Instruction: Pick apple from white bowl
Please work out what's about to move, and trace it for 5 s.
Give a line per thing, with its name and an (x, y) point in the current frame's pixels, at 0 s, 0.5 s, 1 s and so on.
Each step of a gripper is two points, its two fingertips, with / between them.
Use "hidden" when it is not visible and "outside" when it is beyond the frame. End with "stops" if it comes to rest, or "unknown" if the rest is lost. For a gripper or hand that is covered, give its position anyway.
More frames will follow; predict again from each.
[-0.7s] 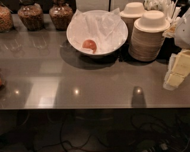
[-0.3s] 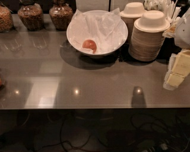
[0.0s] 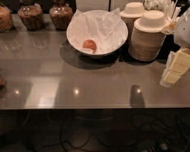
robot gripper: (164, 85)/(162, 31) (148, 73)/(151, 19) (133, 59)/(139, 7) (118, 47)/(125, 0) (104, 39)/(111, 0) (96, 38)/(101, 0) (96, 39)/(98, 2) (96, 39)/(95, 8) (96, 40)/(95, 16) (96, 44)/(95, 22) (95, 48)/(93, 26)

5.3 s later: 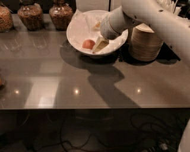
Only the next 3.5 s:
red apple: (90, 47) (89, 46) (89, 46) (89, 46) (89, 46) (91, 45) (94, 44) (97, 43)
robot gripper: (94, 51)/(92, 29) (91, 52)/(89, 31) (90, 52)/(88, 32) (90, 52)/(87, 34) (91, 52)/(88, 38) (93, 52)/(90, 39) (95, 51)/(93, 38) (97, 51)/(96, 37)

